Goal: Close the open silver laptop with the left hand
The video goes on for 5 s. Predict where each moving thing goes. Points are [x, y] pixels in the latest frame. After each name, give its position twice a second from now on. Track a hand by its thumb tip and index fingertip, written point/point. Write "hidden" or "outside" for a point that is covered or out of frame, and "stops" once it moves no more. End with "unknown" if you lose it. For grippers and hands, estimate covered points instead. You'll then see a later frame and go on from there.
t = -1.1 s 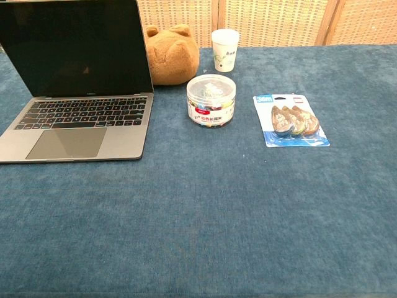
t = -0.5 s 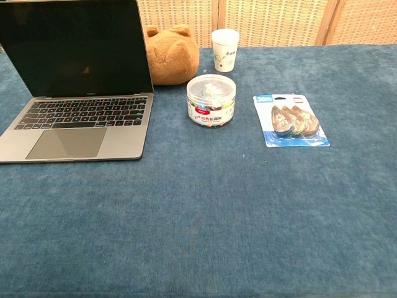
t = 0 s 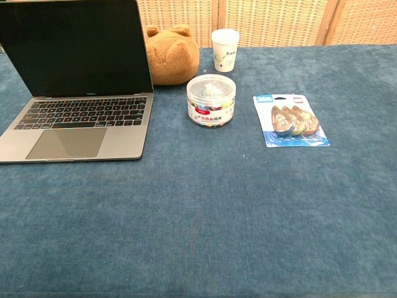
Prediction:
left robot hand: outside outside outside outside outside outside [23, 39]/[55, 0] [26, 53]/[56, 0] [24, 55]/[57, 2] [19, 63]/[51, 11] [18, 70]/[51, 20]

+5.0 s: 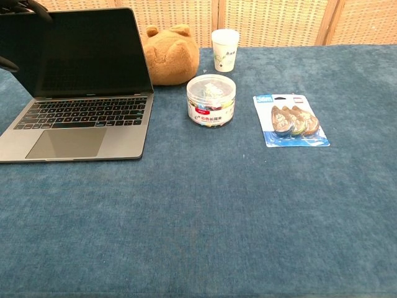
silver laptop: [74, 86] [73, 90] [73, 96] [73, 106] [73, 118] [75, 127] stops
left robot hand: [18, 70]/[51, 20] [15, 78]/[51, 26] [7, 92]/[48, 40] [2, 113]/[49, 61] [2, 135]/[53, 83] [4, 163]/[57, 114] [8, 183]/[62, 129] [12, 197]/[64, 143] [11, 197]/[63, 144] [9, 184]/[60, 130] outside

